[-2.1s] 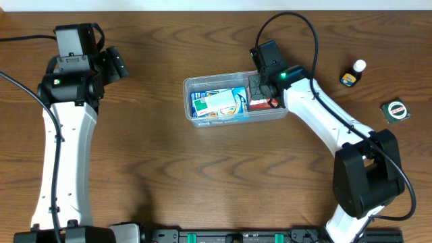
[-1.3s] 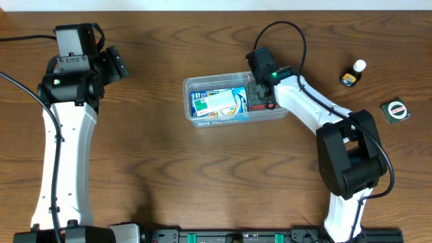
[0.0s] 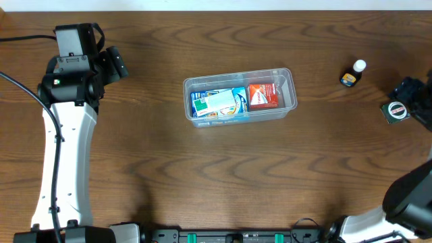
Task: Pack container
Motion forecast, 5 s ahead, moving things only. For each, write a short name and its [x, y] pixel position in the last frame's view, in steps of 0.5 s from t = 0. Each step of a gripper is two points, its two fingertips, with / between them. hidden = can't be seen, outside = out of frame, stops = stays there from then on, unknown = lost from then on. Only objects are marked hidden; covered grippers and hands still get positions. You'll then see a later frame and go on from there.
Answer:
robot's right gripper: [397, 100]/[426, 123] [391, 103]/[413, 129] [393, 93]/[412, 120] [386, 98]/[403, 123] [389, 106]/[399, 120] [394, 106]/[406, 121] [340, 72]/[358, 81] [249, 71]/[268, 72] [243, 83]/[261, 83] [243, 93]/[260, 92] [241, 93]/[260, 91]

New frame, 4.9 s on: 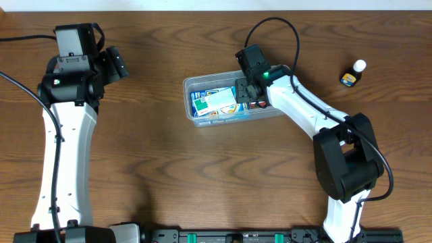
robot's right gripper: [241, 93]/[260, 91] [240, 91]/[262, 89] [250, 83]/[250, 83] [252, 88]/[252, 88] [252, 90]/[252, 90] [254, 86]/[256, 86] [325, 44]/[345, 48] [369, 57]/[403, 71] [356, 59]/[383, 70] [357, 56]/[375, 68] [353, 63]/[366, 72]

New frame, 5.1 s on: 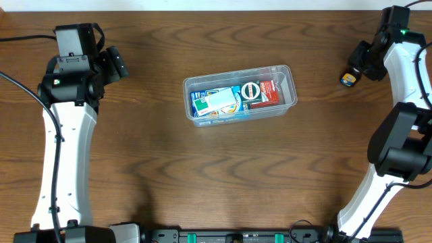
dark green box with round white logo: [251, 93] [251, 93] [251, 93] [250, 92] [248, 91] [245, 90] stops
small dark bottle with white cap: [352, 74] [353, 77] [341, 75] [303, 77] [266, 99] [259, 101] [252, 103] stops
robot's right gripper: [354, 64]/[365, 71] [355, 67]/[363, 72] [352, 61]/[362, 65] [299, 66]/[311, 68] [272, 84]/[284, 83] [267, 90]/[281, 89] [265, 91]/[281, 90] [324, 114]/[361, 109] outside outside [373, 225]/[415, 200]

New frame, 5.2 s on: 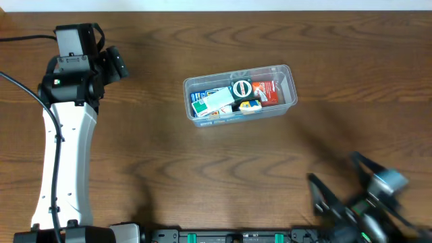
robot's left gripper: [75, 74]/[112, 60] [75, 74]/[112, 60] [75, 74]/[112, 60] [75, 74]/[112, 60] [75, 74]/[112, 60] [75, 74]/[112, 60] [78, 92]/[114, 78] [89, 160]/[124, 145] [100, 145]/[132, 133] stops
robot's right gripper: [316, 176]/[353, 153] [276, 153]/[304, 136] [266, 162]/[292, 144] [270, 159]/[298, 145] [273, 155]/[299, 146] [286, 146]/[318, 141] stops

